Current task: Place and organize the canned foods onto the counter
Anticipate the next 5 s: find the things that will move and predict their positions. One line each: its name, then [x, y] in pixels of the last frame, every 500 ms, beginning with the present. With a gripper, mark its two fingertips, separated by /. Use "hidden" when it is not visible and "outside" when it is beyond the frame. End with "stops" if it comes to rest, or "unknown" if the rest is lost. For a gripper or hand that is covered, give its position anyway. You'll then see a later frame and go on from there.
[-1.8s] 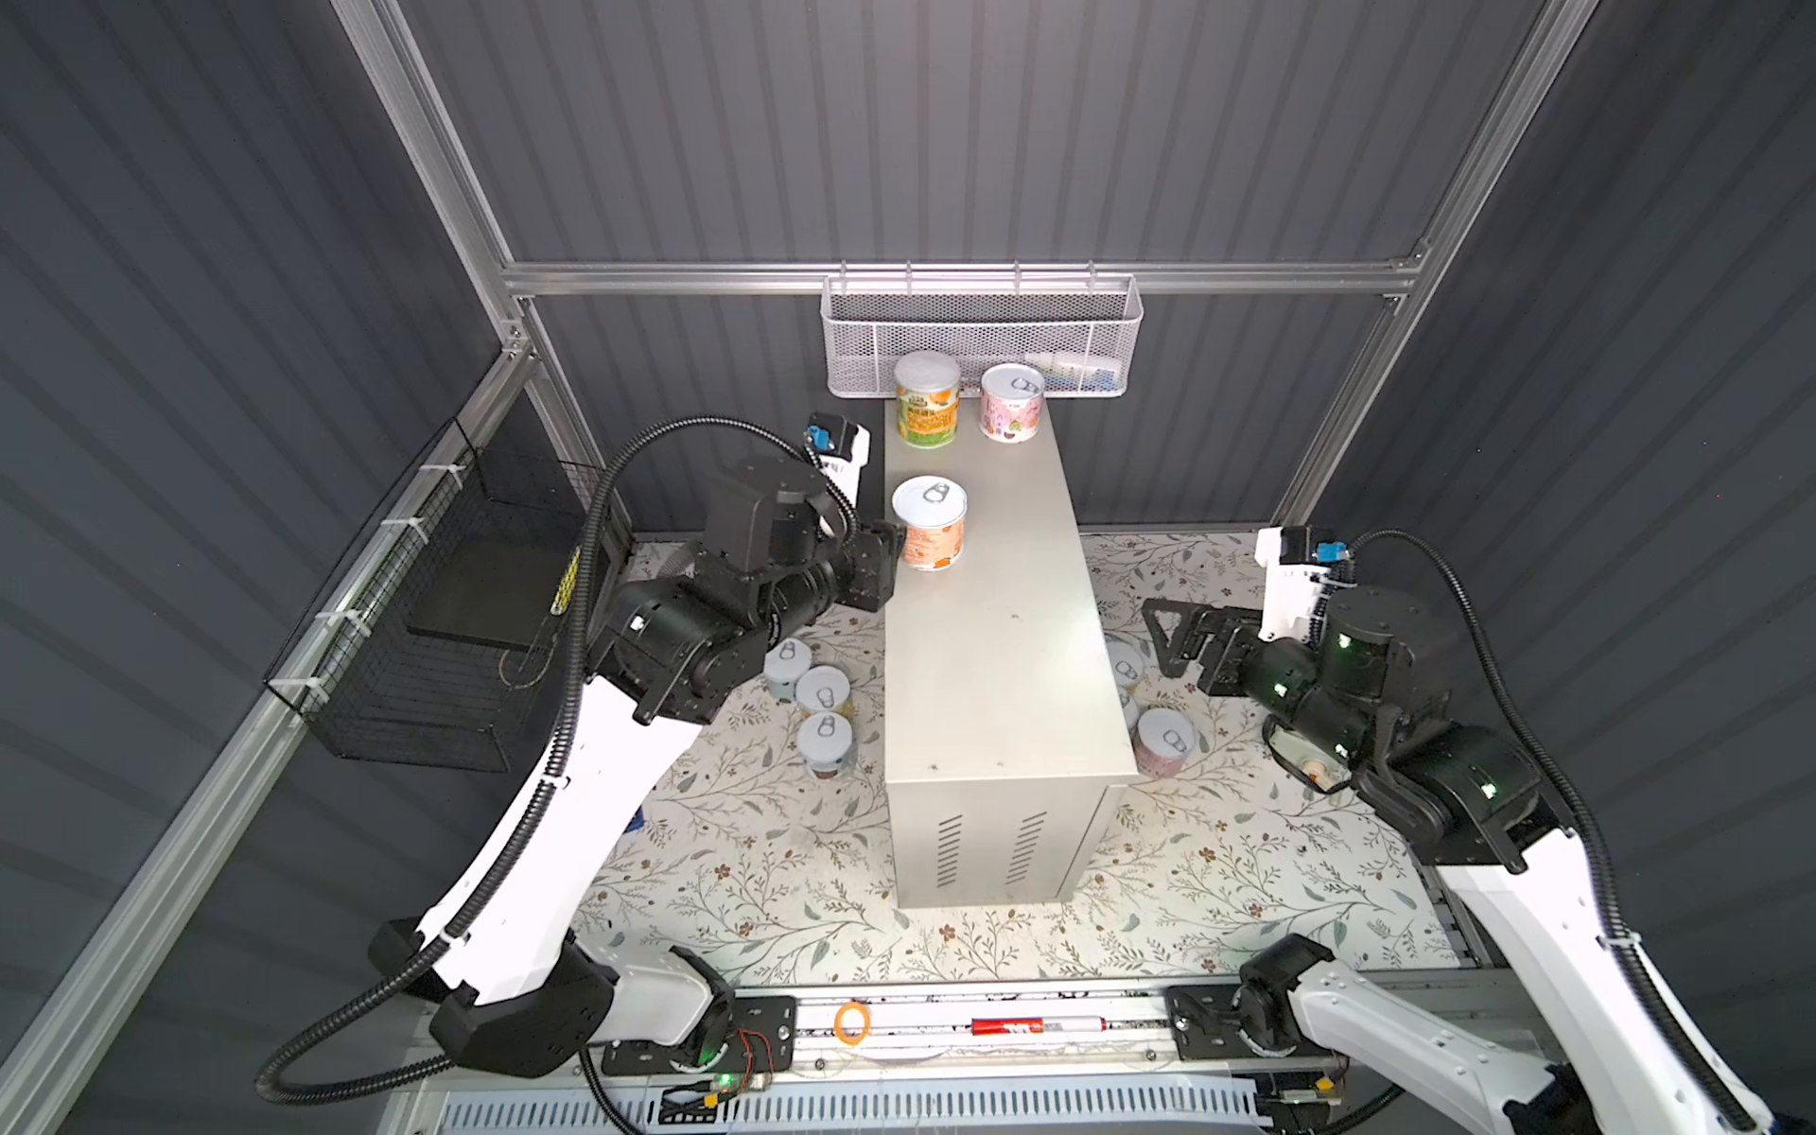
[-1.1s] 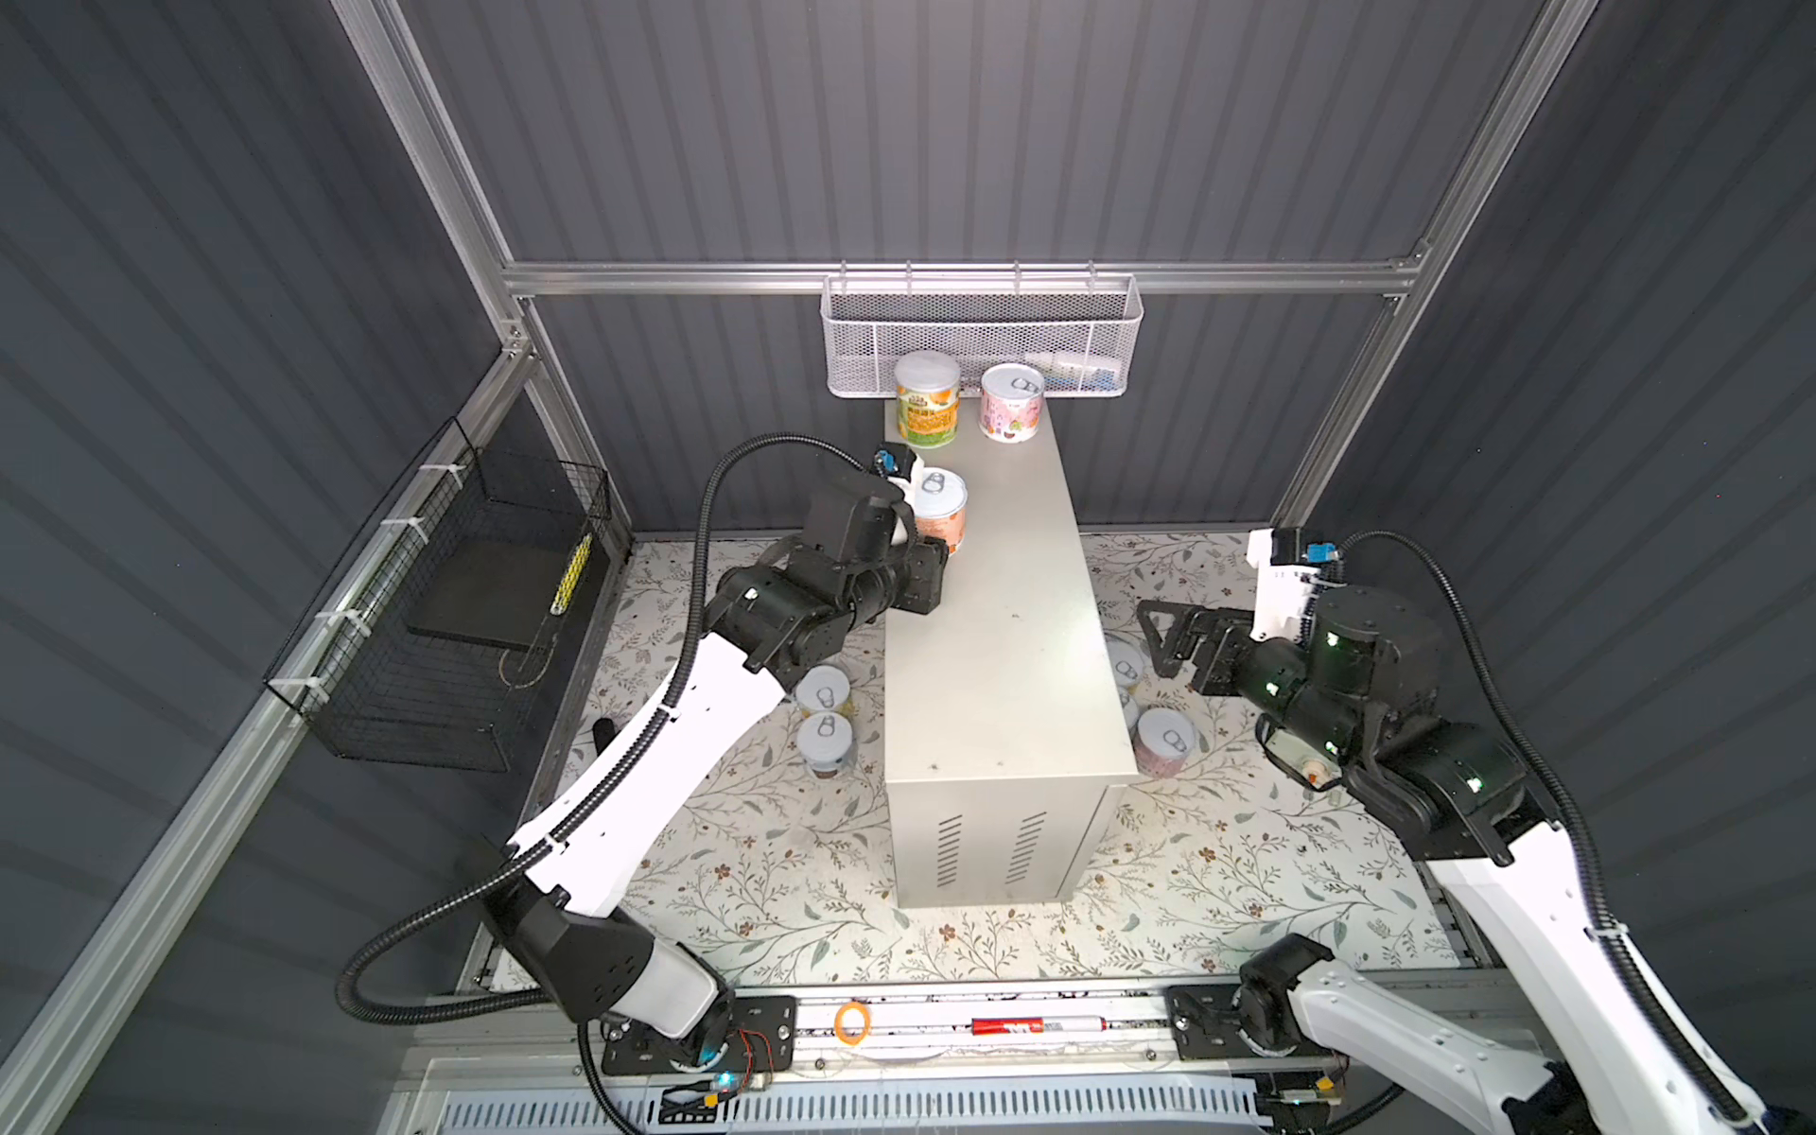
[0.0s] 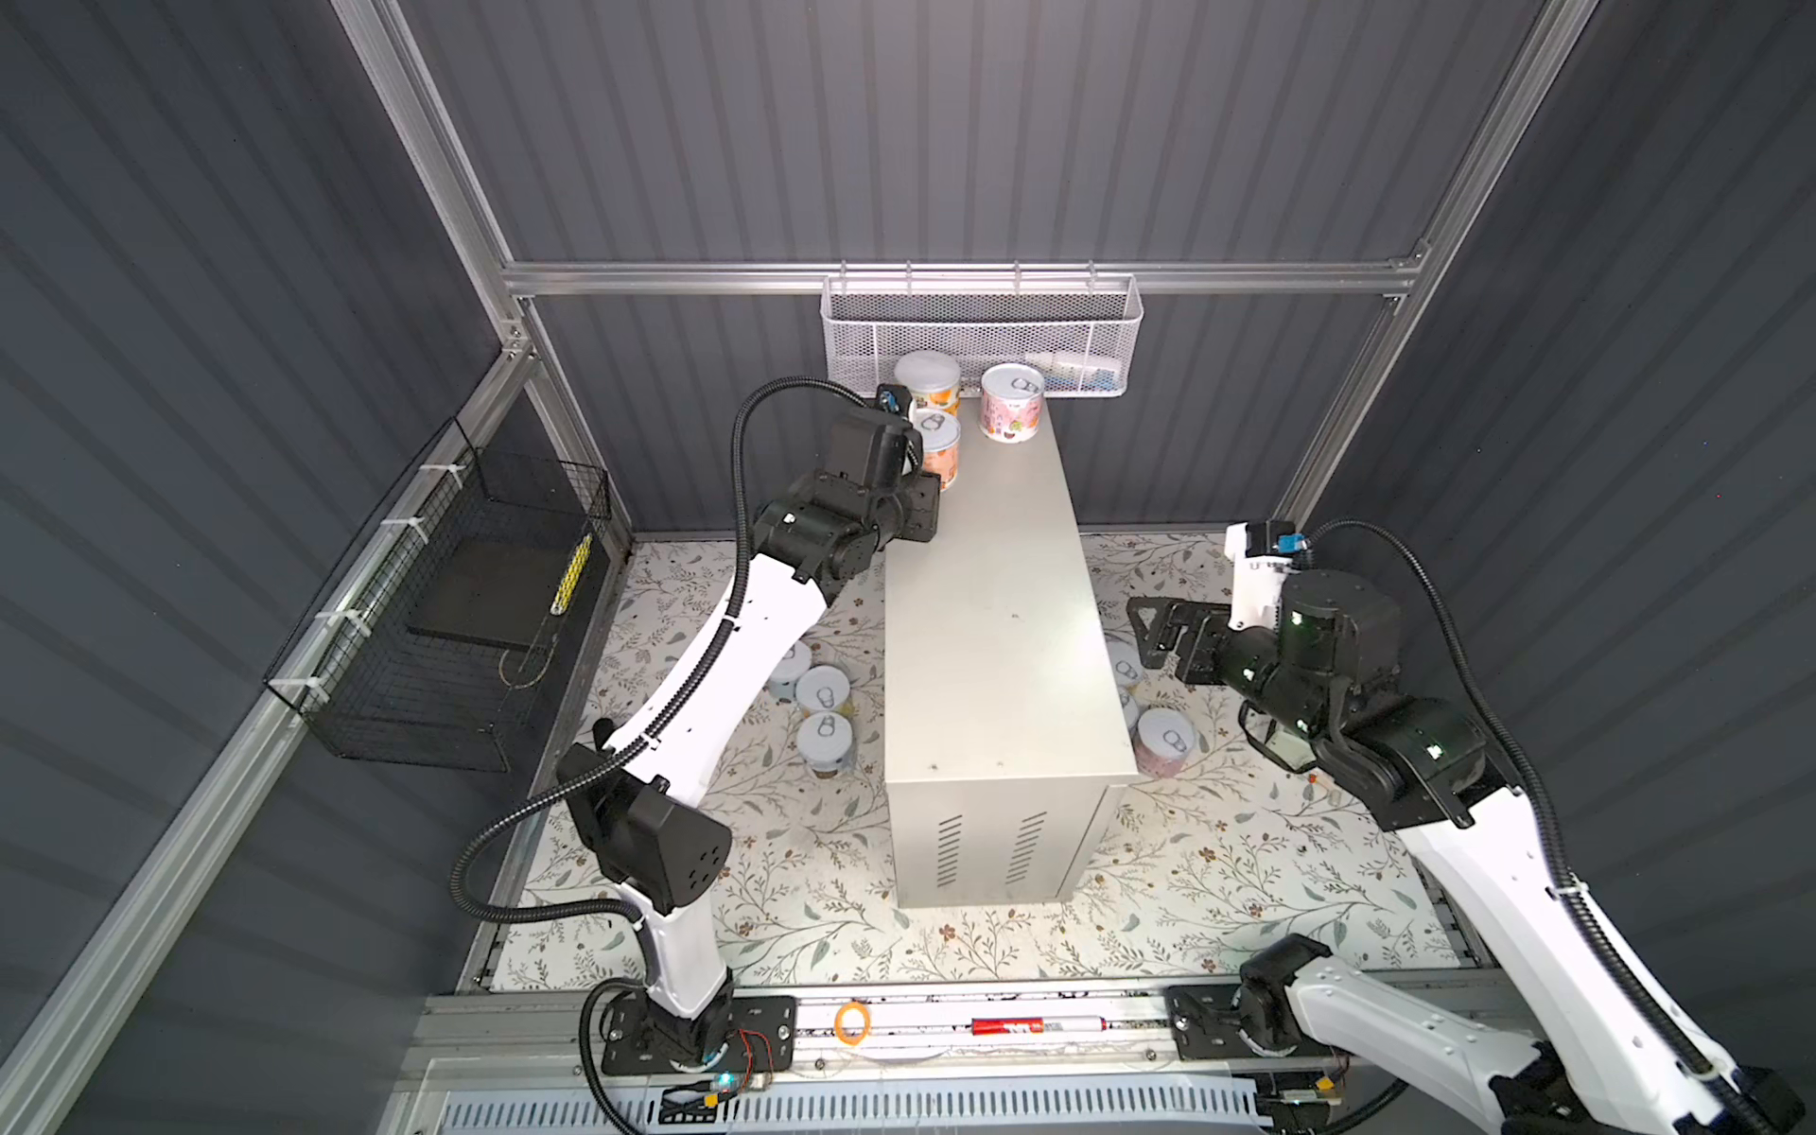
robot's left gripper: [890, 483]/[934, 489] [880, 487]/[942, 498] [824, 482]/[907, 497] [819, 505]/[900, 516] [706, 578]/[801, 575] [734, 713]/[815, 703] [771, 700]/[845, 689] stops
robot's right gripper: [1130, 601]/[1202, 605] [1126, 600]/[1199, 604] [1145, 609]/[1220, 615] [1172, 613]/[1254, 621] [1153, 702]/[1226, 715] [1125, 736]/[1193, 753] [1083, 742]/[1143, 761] [1067, 753]/[1126, 772] [1077, 747]/[1133, 766] [1084, 749]/[1133, 765] [1096, 763]/[1147, 777]

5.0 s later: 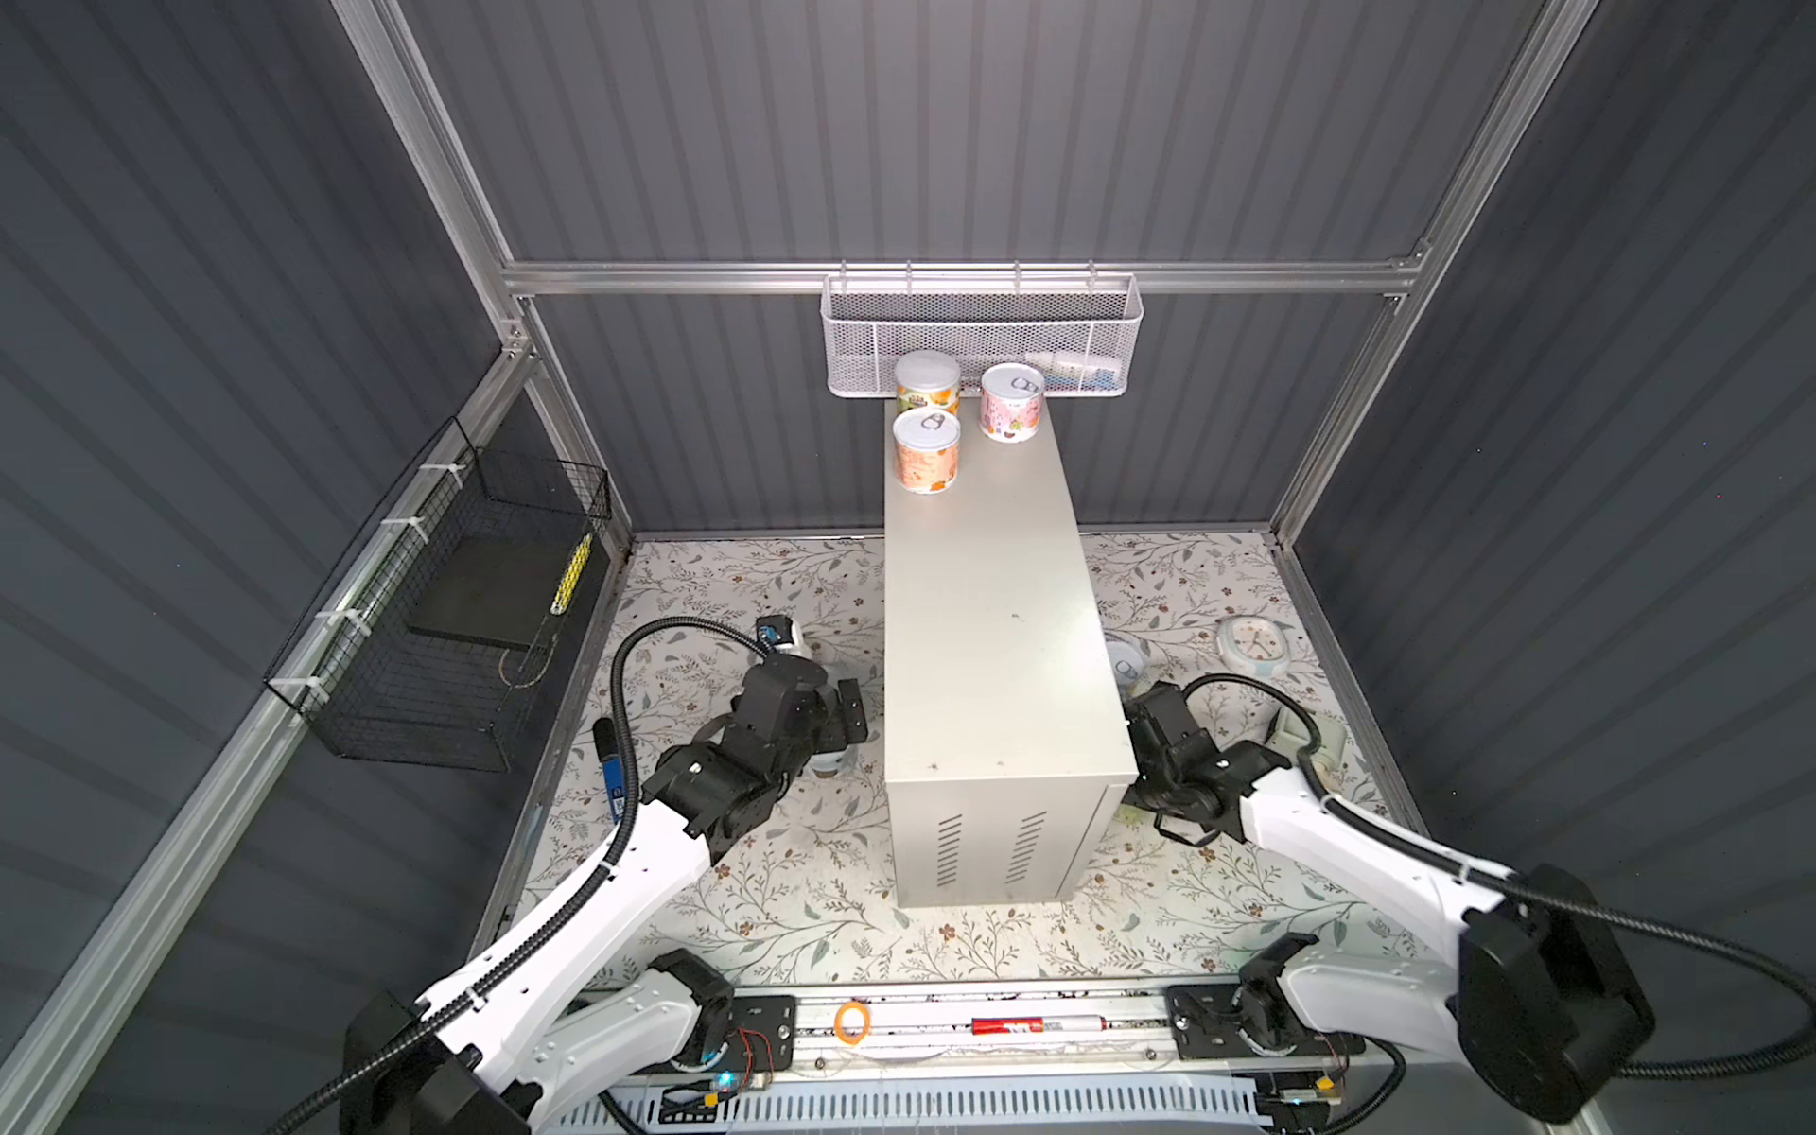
green-label can: hidden [1229, 695] [1205, 549] [1084, 503] [1050, 521] [1033, 525] [1033, 525] [1033, 525] [1033, 525] [1033, 525] [1024, 502]
robot's right gripper: [1092, 763]/[1143, 777] [1194, 681]/[1256, 697] [1182, 529]/[1247, 536] [1047, 491]/[1109, 483] [1001, 519]/[1059, 507] [996, 513]/[1054, 501] [991, 512]/[1051, 499] [992, 476]/[1059, 461] [1041, 540]/[1103, 520] [1018, 573]/[1066, 561] [1010, 531]/[1054, 525]

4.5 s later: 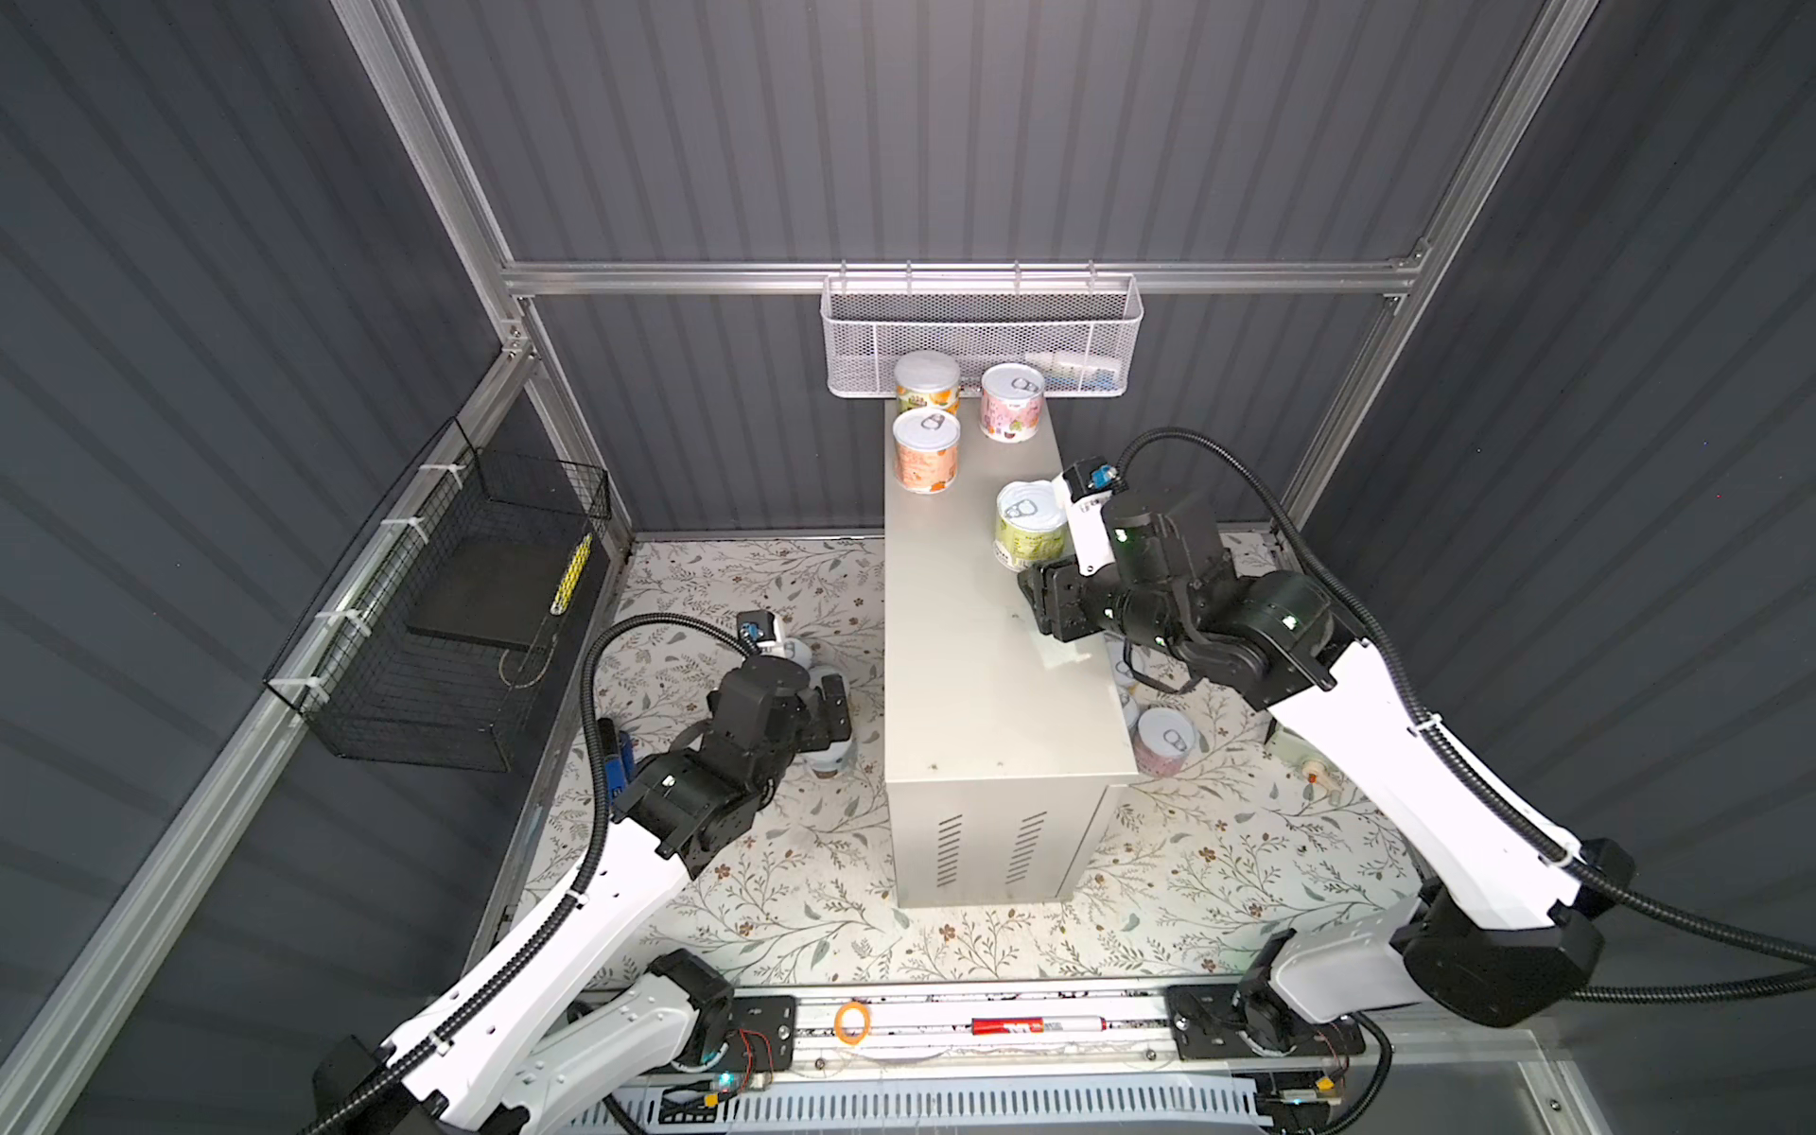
green-label can: [1033, 525] [1024, 502] [1019, 465] [1015, 449] stops
robot's left gripper: [761, 688]/[838, 681] [766, 689]/[842, 683] [764, 685]/[839, 678] [763, 685]/[837, 677] [768, 683]/[841, 676] [757, 714]/[832, 703] [766, 742]/[839, 729] [780, 740]/[850, 729] [790, 756]/[857, 745] stops
robot's right gripper: [1018, 573]/[1066, 561] [1010, 531]/[1054, 525] [1005, 489]/[1047, 485] [999, 466]/[1041, 465] [996, 474]/[1049, 472] [1081, 604]/[1143, 599] [1117, 711]/[1177, 718] [1127, 728]/[1188, 743] [1127, 724]/[1187, 742] [1124, 723]/[1183, 741] [1111, 725]/[1169, 742]

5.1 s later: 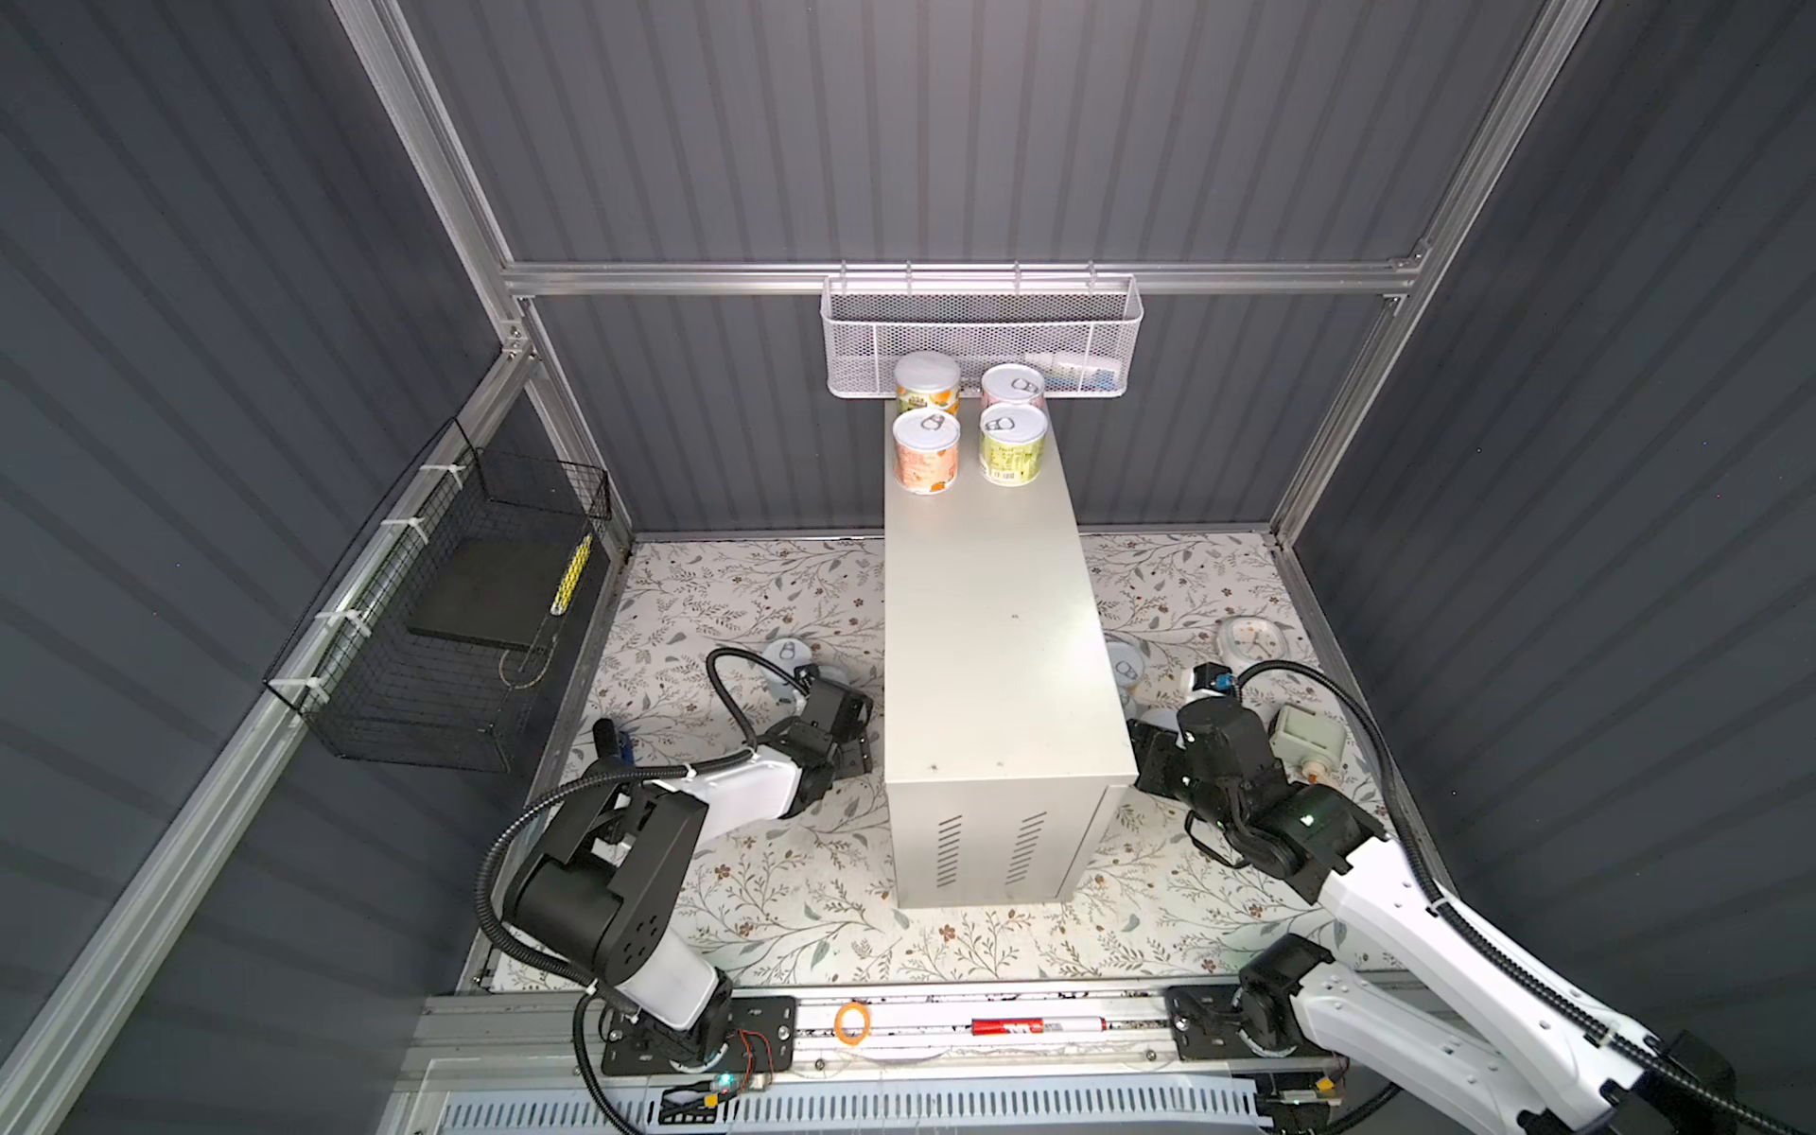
light blue-label can: hidden hidden hidden hidden [848, 506] [891, 515] [916, 522] stops
robot's left gripper: [805, 751]/[855, 741] [801, 756]/[851, 748] [790, 704]/[847, 701] [725, 564]/[797, 568] [823, 508]/[888, 516] [879, 517]/[942, 529] [894, 511]/[961, 524] [890, 500]/[971, 515] [851, 471]/[940, 489] [837, 541]/[897, 552] [859, 537]/[909, 546]

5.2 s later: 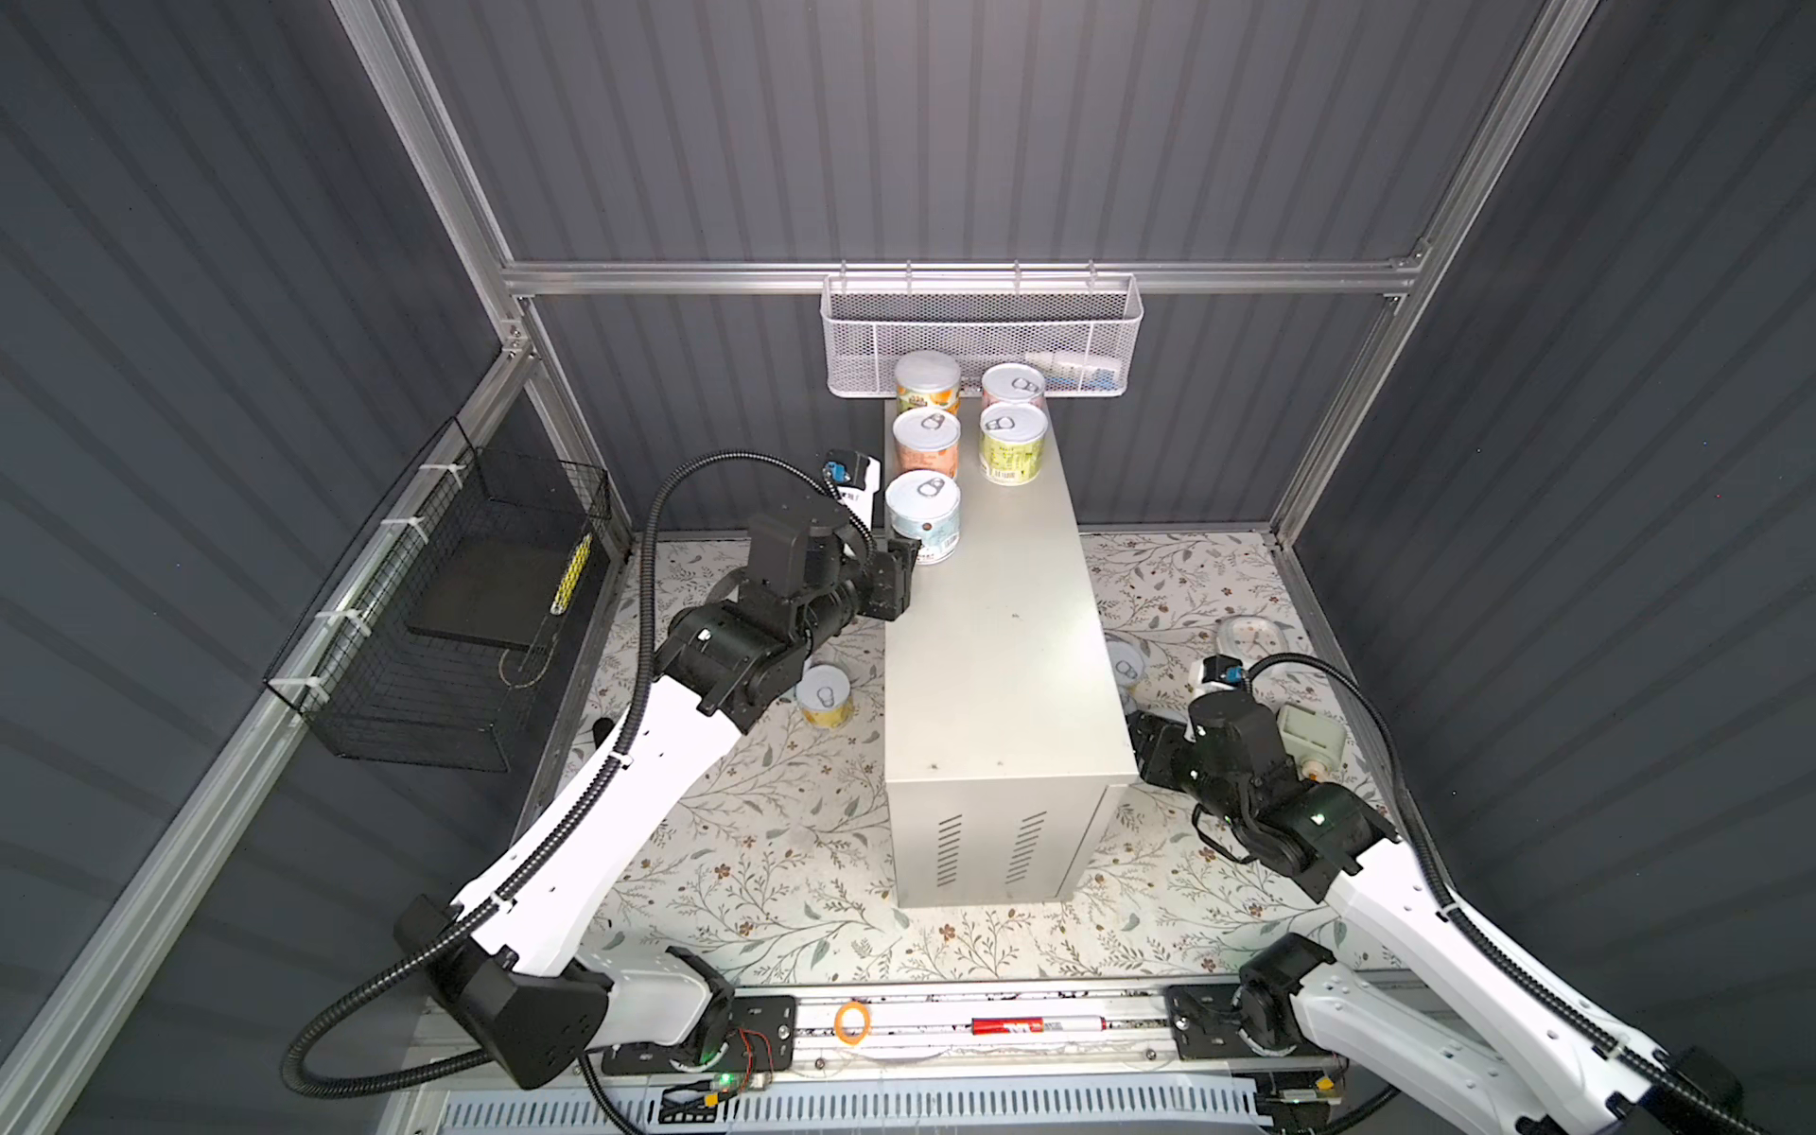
pink-label can: [1163, 741] [1163, 741] [1163, 741] [1163, 741] [1163, 741] [1163, 741] [1163, 741] [1163, 741] [1167, 736] [1185, 715] [1196, 687]
robot's left gripper: [867, 538]/[916, 547] [869, 540]/[919, 548] [834, 555]/[911, 571] [757, 654]/[840, 662] [764, 683]/[839, 679] [777, 687]/[849, 683] stops
robot's right gripper: [1115, 718]/[1177, 735] [1116, 718]/[1177, 735] [1134, 722]/[1196, 743] [1136, 737]/[1202, 757] [1130, 735]/[1194, 754] [1134, 730]/[1192, 749] [1140, 723]/[1197, 745] [1146, 723]/[1195, 743] [1148, 725]/[1197, 745] [1168, 706]/[1221, 726] [1143, 678]/[1201, 682]

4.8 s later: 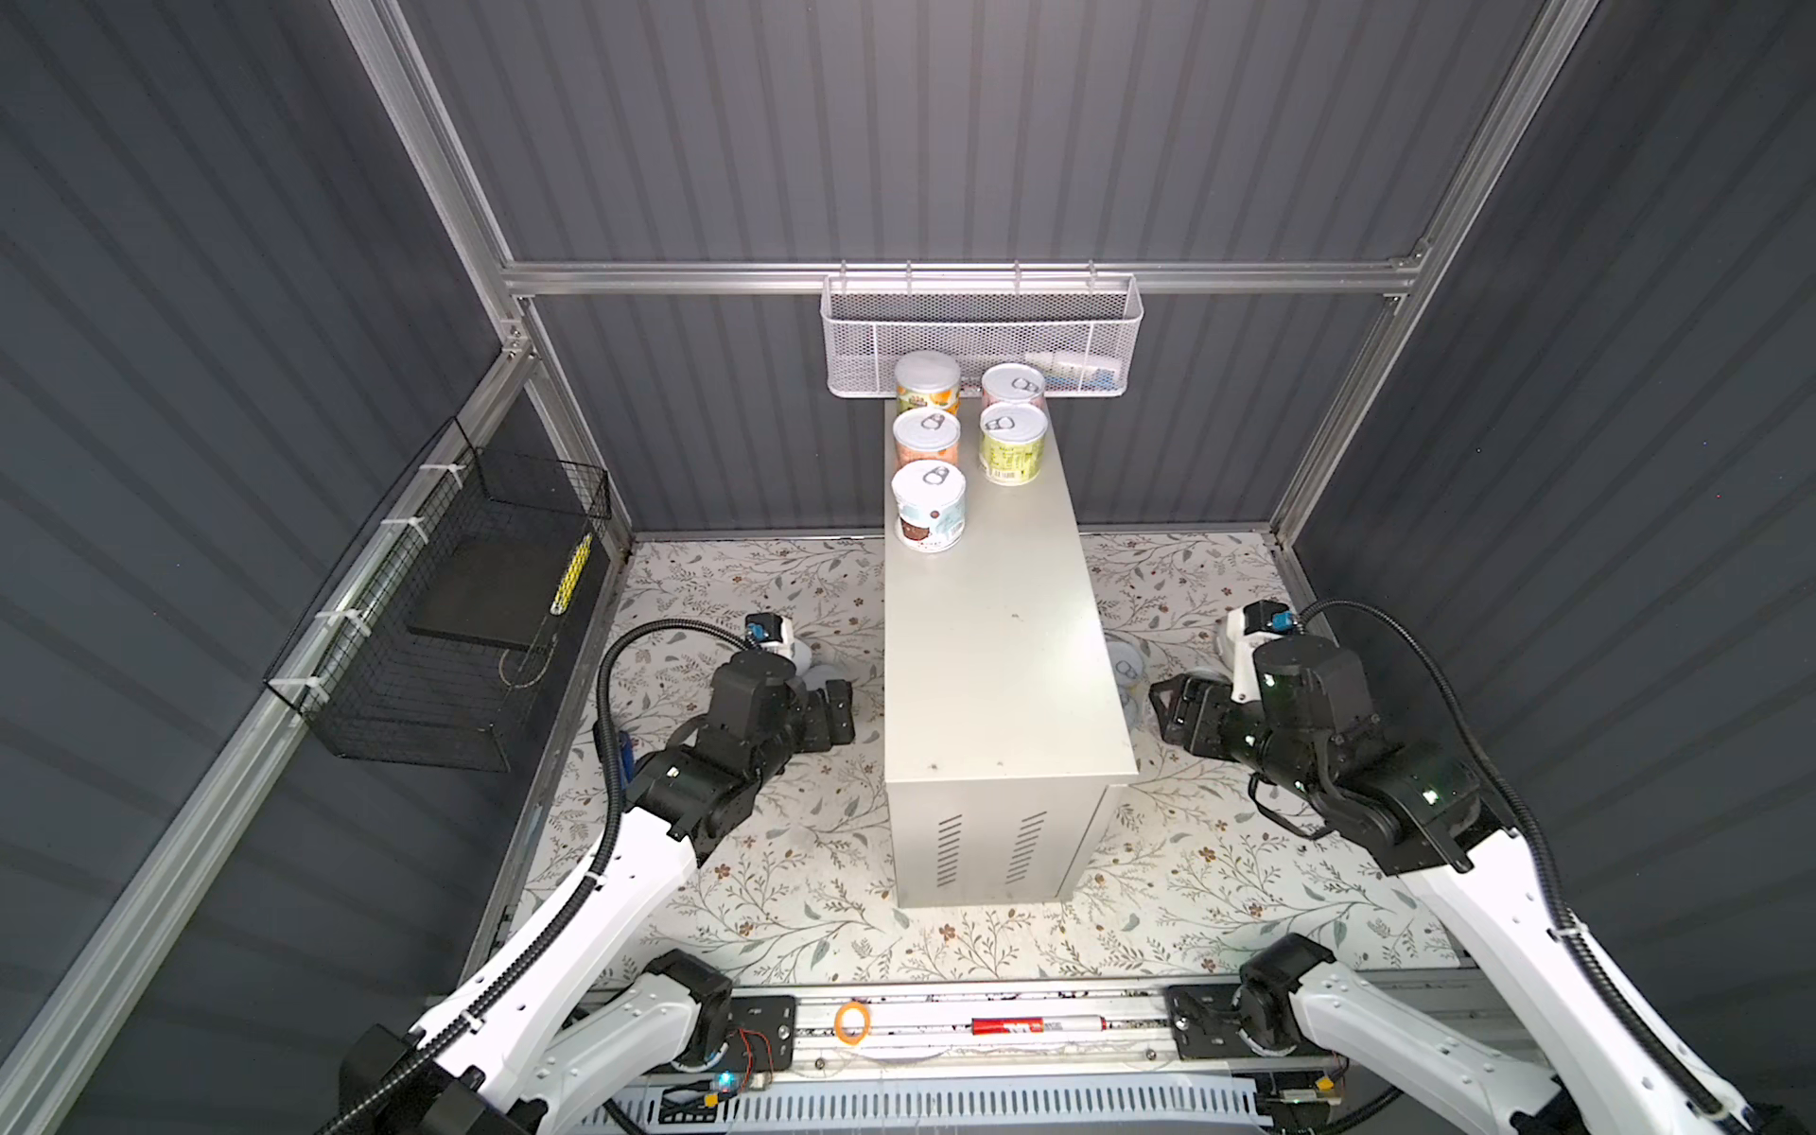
pink-label can: [1197, 701] [1163, 635] [1099, 547] [1067, 541] [1041, 535] [1032, 532] [1030, 536] [1030, 536] [1030, 534] [1029, 519] [1020, 499]
robot's right gripper: [1151, 687]/[1206, 697] [1132, 624]/[1195, 620] [1057, 541]/[1123, 525] [1009, 540]/[1071, 520] [1003, 533]/[1064, 514] [989, 527]/[1052, 508] [986, 504]/[1056, 484] [1057, 522]/[1116, 506] [1038, 567]/[1072, 559] [1021, 542]/[1055, 537] [1017, 524]/[1050, 521]

